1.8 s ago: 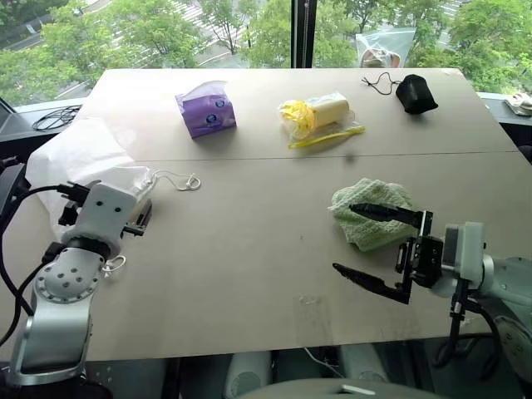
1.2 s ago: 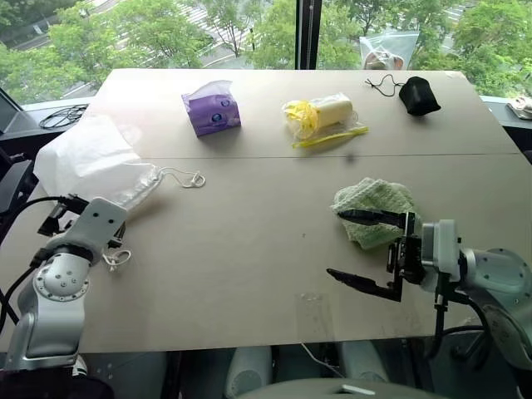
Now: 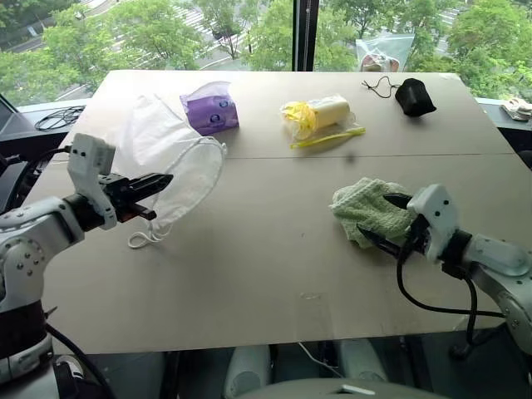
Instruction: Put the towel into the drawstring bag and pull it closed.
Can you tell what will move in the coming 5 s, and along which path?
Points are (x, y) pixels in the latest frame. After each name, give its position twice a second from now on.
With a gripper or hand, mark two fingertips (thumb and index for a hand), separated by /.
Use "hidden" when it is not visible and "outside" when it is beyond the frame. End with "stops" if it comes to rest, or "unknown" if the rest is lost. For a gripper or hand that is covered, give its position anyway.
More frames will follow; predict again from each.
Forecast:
white drawstring bag: (165, 164) (212, 166) (236, 167) (249, 143) (255, 101) (270, 101) (264, 121) (257, 141) (238, 120) (236, 91) (261, 134)
green towel: (372, 212) (362, 209) (308, 210) (275, 203) (273, 189) (275, 197) (276, 202) (277, 206) (282, 172) (286, 153) (295, 189)
left gripper: (170, 175)/(173, 177) (222, 176)/(225, 179) (250, 181)/(253, 184) (259, 178)/(261, 182) (257, 165)/(261, 169) (259, 158)/(262, 161) (262, 178)/(265, 182) (265, 199)/(267, 202) (266, 203)/(269, 205) (304, 190)/(307, 192) (310, 194)/(313, 196)
right gripper: (383, 195)/(357, 225) (379, 205)/(368, 213) (320, 214)/(316, 217) (287, 206)/(284, 208) (286, 185)/(283, 188) (287, 199)/(284, 202) (285, 201)/(282, 204) (283, 202)/(280, 206) (288, 168)/(285, 171) (293, 154)/(290, 157) (301, 187)/(298, 190)

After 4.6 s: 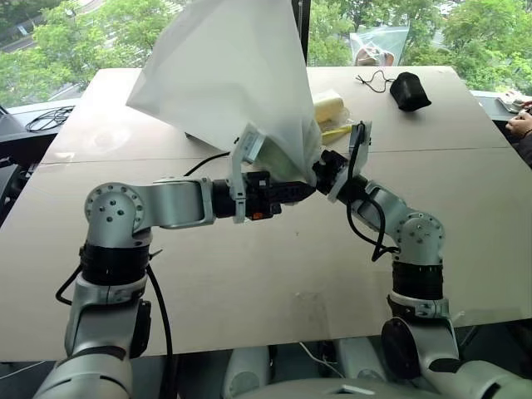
white drawstring bag: (236, 86) (268, 146) (248, 149) (239, 136) (230, 111) (220, 108) (240, 146) (228, 170) (226, 175) (241, 168) (274, 159)
green towel: (287, 151) (298, 198) (285, 194) (274, 181) (263, 165) (261, 163) (270, 175) (259, 181) (259, 179) (274, 180) (306, 176)
left gripper: (313, 187)/(316, 190) (309, 195)/(312, 198) (290, 196)/(292, 199) (281, 195)/(284, 198) (277, 194)/(280, 196) (291, 196)/(294, 200) (265, 157)/(268, 160) (252, 160)/(255, 162) (252, 161)/(255, 164) (266, 151)/(268, 154) (297, 144)/(300, 152)
right gripper: (294, 153)/(291, 156) (303, 195)/(300, 199) (293, 199)/(288, 204) (280, 195)/(277, 198) (271, 175)/(268, 179) (272, 171)/(267, 176) (302, 186)/(285, 196) (310, 184)/(291, 206) (300, 175)/(289, 187) (327, 180)/(322, 184) (343, 196)/(339, 199)
human hand: (523, 112)/(508, 124) (524, 109)/(506, 111) outside outside (529, 130)/(523, 140) outside outside outside outside outside outside

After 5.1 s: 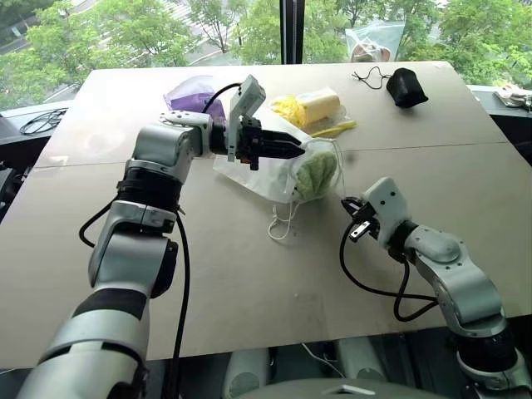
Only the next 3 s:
white drawstring bag: (279, 158) (286, 157) (287, 156) (306, 84) (330, 92) (338, 102) (332, 119)
green towel: (311, 175) (317, 178) (317, 180) (316, 77) (331, 119) (332, 137) (327, 141)
left gripper: (302, 143)/(305, 152) (293, 198)/(302, 215) (299, 215)/(304, 223) (256, 76)/(259, 80) (239, 72)/(242, 76) (192, 83)/(197, 88) (185, 107)/(194, 113)
right gripper: (345, 198)/(341, 201) (352, 197)/(348, 201) (361, 191)/(357, 194) outside outside outside (477, 131)/(467, 136)

